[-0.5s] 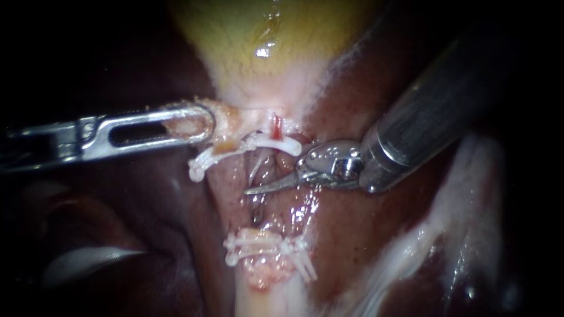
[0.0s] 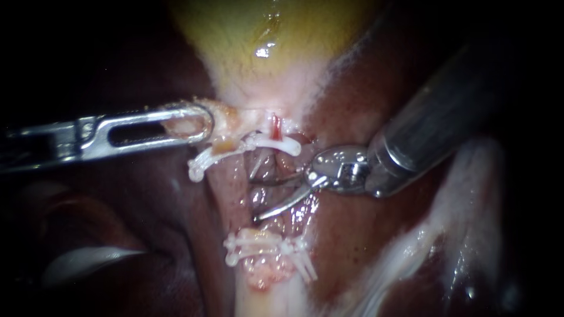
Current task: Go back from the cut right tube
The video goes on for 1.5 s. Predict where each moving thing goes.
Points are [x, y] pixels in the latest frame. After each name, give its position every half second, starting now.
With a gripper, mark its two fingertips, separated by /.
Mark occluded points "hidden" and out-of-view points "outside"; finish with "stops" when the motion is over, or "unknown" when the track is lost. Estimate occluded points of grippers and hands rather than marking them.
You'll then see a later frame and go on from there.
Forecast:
right gripper: [251, 181]/[256, 219] [265, 182]/[273, 221] [319, 167]/[323, 212] [349, 160]/[354, 208]

